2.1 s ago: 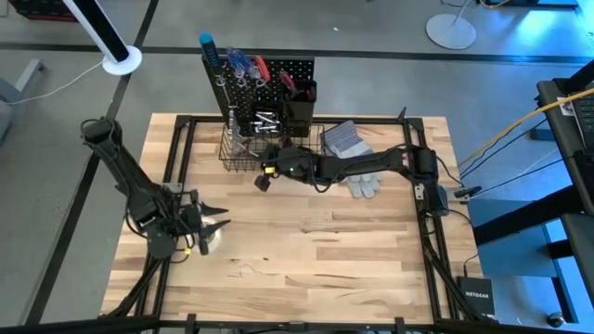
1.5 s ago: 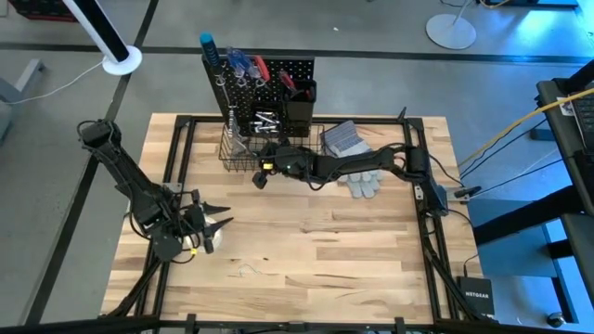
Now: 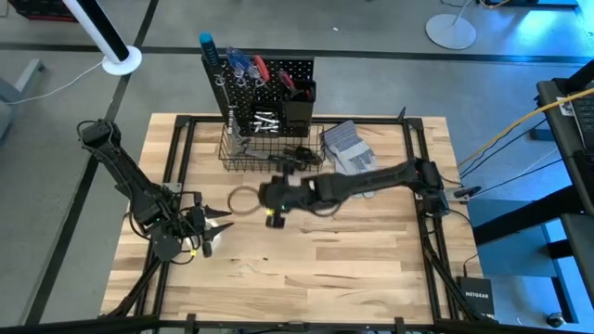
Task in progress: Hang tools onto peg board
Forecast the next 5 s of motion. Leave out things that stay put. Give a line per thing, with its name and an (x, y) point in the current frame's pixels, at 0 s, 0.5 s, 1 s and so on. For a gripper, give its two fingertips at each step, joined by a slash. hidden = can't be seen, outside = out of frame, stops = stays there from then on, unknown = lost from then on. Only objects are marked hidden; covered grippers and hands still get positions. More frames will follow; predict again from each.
robot's left gripper: (232, 214)/(234, 223) (234, 229)/(235, 238) (249, 262)/(247, 271) (246, 265)/(244, 273) (250, 264)/(248, 271) (250, 266)/(250, 266) (250, 266)/(250, 266) (251, 266)/(251, 266) (251, 266)/(251, 266) (255, 263)/(254, 263) (258, 264)/(258, 264)
robot's right gripper: (262, 194)/(265, 184) (281, 258)/(281, 247) (294, 286)/(295, 276) (289, 302)/(290, 291) (291, 303)/(292, 292) (291, 303)/(293, 292) (291, 303)/(293, 292) (277, 278)/(279, 268) (266, 271)/(267, 261) (263, 267)/(265, 257) (263, 263)/(264, 256)

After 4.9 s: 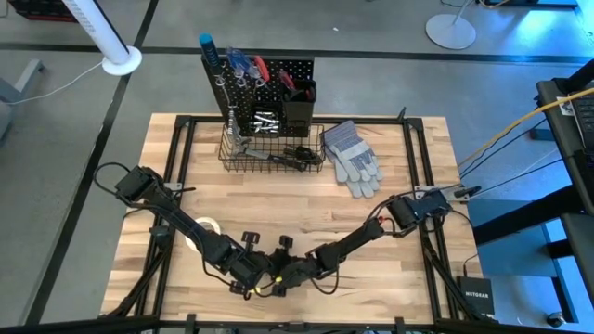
robot's left gripper: (258, 264)/(258, 264) (258, 262)/(258, 263) (244, 244)/(244, 250) (237, 254)/(237, 259) (241, 249)/(241, 254) (249, 233)/(250, 239) (249, 235)/(249, 240) (248, 239)/(249, 245) (244, 229)/(246, 240) (210, 220)/(215, 229) (212, 235)/(216, 244)
robot's right gripper: (262, 265)/(264, 256) (264, 261)/(264, 259) (268, 256)/(268, 256) (267, 220)/(268, 220) (261, 156)/(262, 155) (266, 120)/(267, 119) (260, 127)/(267, 121) (273, 185)/(277, 174) (309, 237)/(311, 228) (309, 246)/(311, 236) (308, 246)/(310, 237)

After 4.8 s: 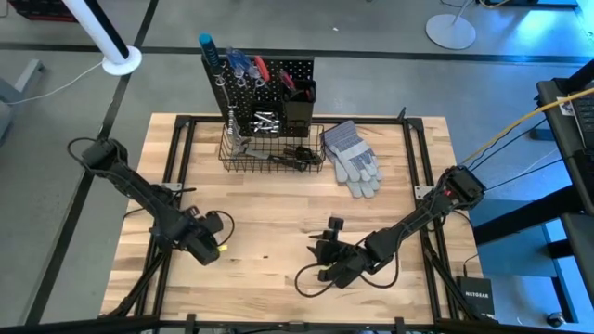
white tape roll: hidden hidden hidden (213, 245) (213, 245) (216, 239) (227, 236) (241, 237) (246, 241) (251, 244) (251, 241)
robot's left gripper: (208, 231)/(212, 240) (212, 243)/(217, 251) (217, 257)/(223, 266) (216, 258)/(220, 268) (215, 256)/(219, 265) (215, 255)/(216, 259) (237, 244)/(237, 249) (243, 252)/(242, 257) (249, 262)/(247, 267) (251, 265)/(249, 270) (252, 259)/(249, 267)
robot's right gripper: (308, 246)/(310, 237) (308, 247)/(310, 237) (308, 247)/(310, 237) (309, 246)/(311, 237) (309, 246)/(311, 237) (309, 246)/(311, 237) (306, 250)/(308, 240) (282, 262)/(282, 247) (264, 259)/(258, 247) (266, 257)/(258, 246) (264, 253)/(259, 246)

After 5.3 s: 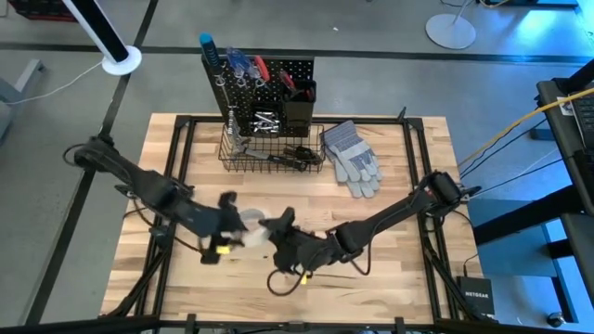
white tape roll: (251, 227) (260, 203) (269, 157) stops
robot's left gripper: (244, 233)/(242, 244) (227, 199)/(227, 211) (229, 204)/(232, 214) (232, 208)/(235, 218) (232, 208)/(235, 218) (232, 208)/(235, 218) (238, 211)/(239, 217) (233, 197)/(233, 197) (231, 192)/(231, 192) (232, 190)/(232, 190) (234, 194)/(234, 194)
robot's right gripper: (265, 239)/(262, 231) (267, 211)/(268, 201) (274, 167)/(276, 157) (284, 152)/(287, 142) (283, 154)/(288, 138) (283, 166)/(288, 147) (292, 214)/(292, 195) (315, 208)/(315, 208) (341, 198)/(341, 198) (358, 195)/(358, 195) (368, 199)/(368, 199)

